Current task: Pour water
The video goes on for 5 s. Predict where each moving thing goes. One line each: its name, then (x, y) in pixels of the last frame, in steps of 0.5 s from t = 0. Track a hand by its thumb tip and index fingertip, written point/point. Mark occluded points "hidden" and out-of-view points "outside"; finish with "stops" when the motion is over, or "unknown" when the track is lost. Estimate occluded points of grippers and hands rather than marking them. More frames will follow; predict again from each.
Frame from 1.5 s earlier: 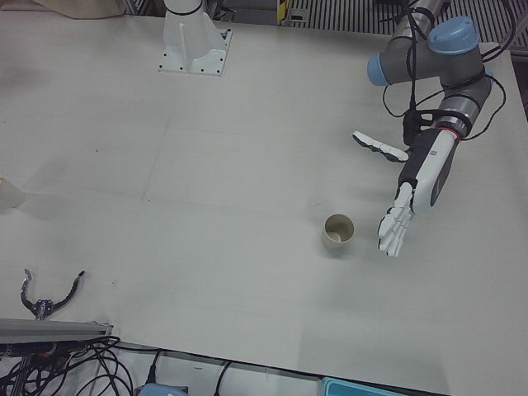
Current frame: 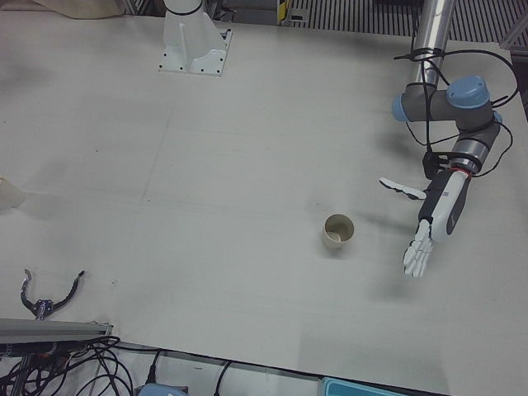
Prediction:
beige cup: (337, 231) (337, 231) (337, 231) (337, 231) (337, 231) (336, 234) (334, 237) (338, 231) (348, 227) (360, 227) (370, 224)
right robot hand: (380, 180)/(405, 264) (365, 185)/(384, 266) (350, 191)/(362, 268) (339, 194)/(345, 270) (331, 195)/(334, 269) (330, 204)/(328, 264) (331, 217)/(322, 257) (328, 212)/(326, 245) (331, 208)/(335, 239) (340, 204)/(346, 240) (349, 196)/(354, 237)

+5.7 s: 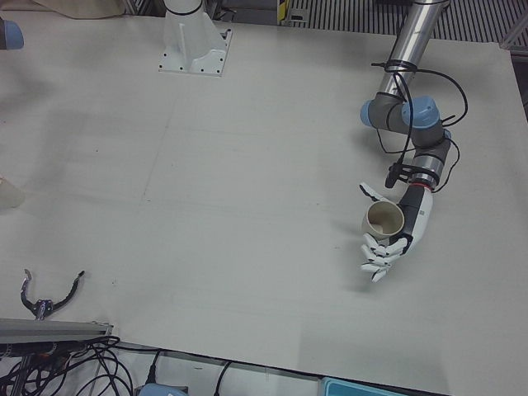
beige cup: (383, 220) (386, 212) (389, 209) (393, 206) (394, 207) (395, 207) (396, 207) (396, 207) (383, 206) (321, 201) (258, 195)
right robot hand: (361, 185)/(365, 234) (363, 176)/(368, 225) (367, 173)/(372, 222) (370, 171)/(376, 220) (371, 171)/(377, 220) (372, 172)/(377, 220) (372, 172)/(378, 220) (372, 172)/(378, 220) (361, 171)/(365, 219) (306, 164)/(304, 213) (252, 158)/(243, 206)
left robot hand: outside outside outside (8, 162)/(0, 213) (13, 165)/(0, 212) (18, 169)/(0, 212) (23, 173)/(1, 210) (24, 178)/(7, 202) (25, 181)/(12, 195) outside outside

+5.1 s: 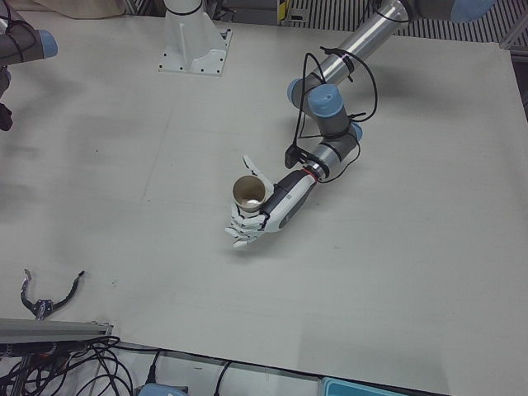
beige cup: (249, 195) (197, 168) (172, 147) (153, 126) (138, 110) (137, 109) (137, 109) (153, 119) (237, 160) (311, 191) (361, 197)
white paper cup: hidden hidden hidden hidden (5, 74) (22, 73) (28, 73) (19, 84) (64, 130) (98, 164) (100, 161)
right robot hand: (244, 157)/(233, 205) (200, 132)/(182, 177) (179, 114)/(156, 156) (163, 96)/(137, 135) (150, 82)/(121, 119) (149, 81)/(120, 118) (149, 81)/(121, 119) (162, 91)/(137, 129) (233, 127)/(221, 171) (296, 157)/(296, 204) (340, 167)/(347, 211)
left robot hand: outside outside outside outside (30, 87)/(5, 85) (48, 87)/(27, 85) (55, 88)/(33, 87) (42, 91)/(12, 92) outside outside outside

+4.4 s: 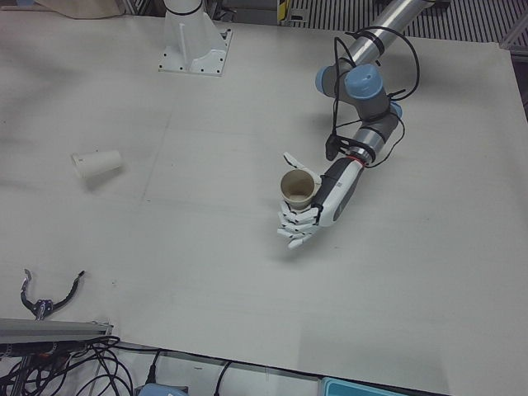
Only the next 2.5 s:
beige cup: (298, 190) (347, 195) (397, 201) (425, 205) (422, 205) (419, 205)
right robot hand: (285, 154)/(282, 202) (328, 164)/(333, 209) (372, 174)/(384, 215) (398, 181)/(414, 219) (396, 183)/(411, 219) (394, 186)/(408, 219)

